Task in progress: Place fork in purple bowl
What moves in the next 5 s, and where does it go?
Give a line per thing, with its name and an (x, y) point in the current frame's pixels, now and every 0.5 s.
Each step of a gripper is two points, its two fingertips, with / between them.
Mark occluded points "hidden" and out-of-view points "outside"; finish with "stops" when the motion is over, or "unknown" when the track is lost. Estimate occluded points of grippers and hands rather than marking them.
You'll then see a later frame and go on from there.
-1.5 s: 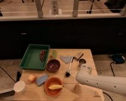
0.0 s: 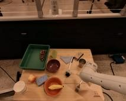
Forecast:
robot gripper: (78, 75)/(90, 85) (78, 76)/(89, 85) (78, 77)/(88, 85) (78, 78)/(87, 85) (78, 79)/(86, 85) (78, 81)/(85, 85) (78, 82)/(85, 85) (78, 83)/(84, 85) (79, 83)/(82, 85) (80, 83)/(82, 85) (81, 84)/(83, 85)

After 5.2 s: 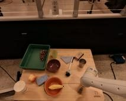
metal fork: (82, 86) (82, 85) (81, 84) (81, 83) (80, 82) (80, 82) (79, 81) (78, 80) (77, 79) (76, 78) (75, 76)
robot gripper: (82, 85)/(84, 86) (81, 84)/(83, 85) (80, 83)/(83, 84) (80, 82)/(82, 83) (79, 81)/(82, 82) (79, 80)/(81, 81) (78, 79)/(80, 80) (78, 78)/(80, 79) (76, 77)/(79, 78) (75, 76)/(77, 76) (74, 74)/(76, 75)

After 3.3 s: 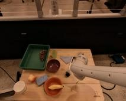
metal fork: (79, 80) (78, 79) (76, 78) (75, 77) (74, 76) (73, 75) (72, 74) (70, 72) (69, 71) (68, 70) (67, 69)
robot gripper: (78, 78)/(80, 79) (77, 77)/(79, 78) (76, 76)/(78, 77) (75, 75)/(77, 76) (73, 74)/(76, 75) (72, 73)/(74, 74) (71, 72)/(73, 72) (70, 71)/(72, 71) (69, 69)/(71, 70) (68, 68)/(70, 69) (67, 67)/(69, 68)

